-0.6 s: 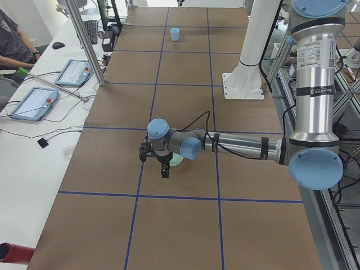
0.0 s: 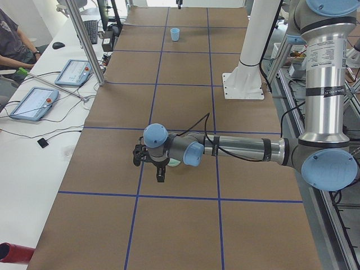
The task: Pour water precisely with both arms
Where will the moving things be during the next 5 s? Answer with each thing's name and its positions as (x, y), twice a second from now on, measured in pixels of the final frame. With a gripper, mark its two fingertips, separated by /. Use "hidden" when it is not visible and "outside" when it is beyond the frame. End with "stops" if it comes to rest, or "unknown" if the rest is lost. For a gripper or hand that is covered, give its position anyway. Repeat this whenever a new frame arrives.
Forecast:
robot's left gripper: (162, 178)/(164, 160) (156, 186)/(160, 167) (158, 187)/(162, 168) (161, 189)/(164, 170) (162, 193)/(165, 174) (163, 195)/(165, 175) (163, 195)/(165, 175) (162, 194)/(165, 174) (163, 194)/(165, 175) (165, 195)/(167, 175) (167, 190)/(170, 170)

